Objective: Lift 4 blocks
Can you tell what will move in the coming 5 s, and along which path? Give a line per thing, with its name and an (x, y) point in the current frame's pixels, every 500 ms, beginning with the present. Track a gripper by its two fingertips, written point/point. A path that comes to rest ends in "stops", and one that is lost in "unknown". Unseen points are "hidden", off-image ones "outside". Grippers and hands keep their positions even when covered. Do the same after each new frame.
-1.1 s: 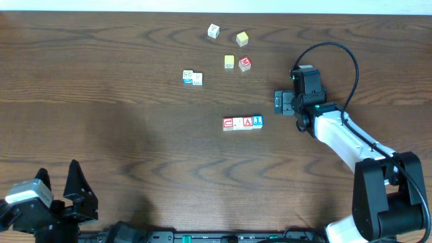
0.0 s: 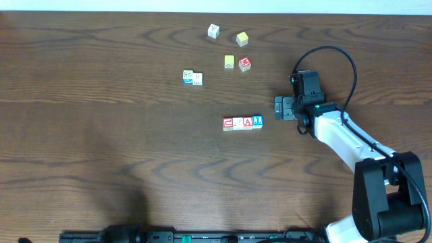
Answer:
robot's left gripper: outside/(21, 240) (11, 236)/(14, 233) (36, 152)/(65, 133) (76, 141)/(103, 129) (100, 143)/(128, 134) (101, 143)/(133, 134) (101, 142)/(135, 135) stops

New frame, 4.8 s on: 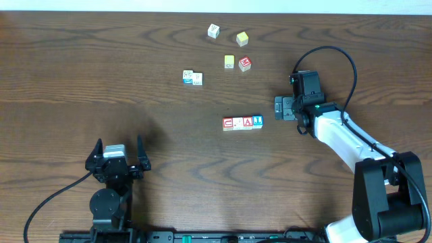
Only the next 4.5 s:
robot's right gripper: (281, 104)/(312, 103) (282, 107)/(313, 106) (307, 75)/(349, 77) (322, 121)/(362, 122) (310, 135)/(349, 130) (309, 138)/(345, 137) stops

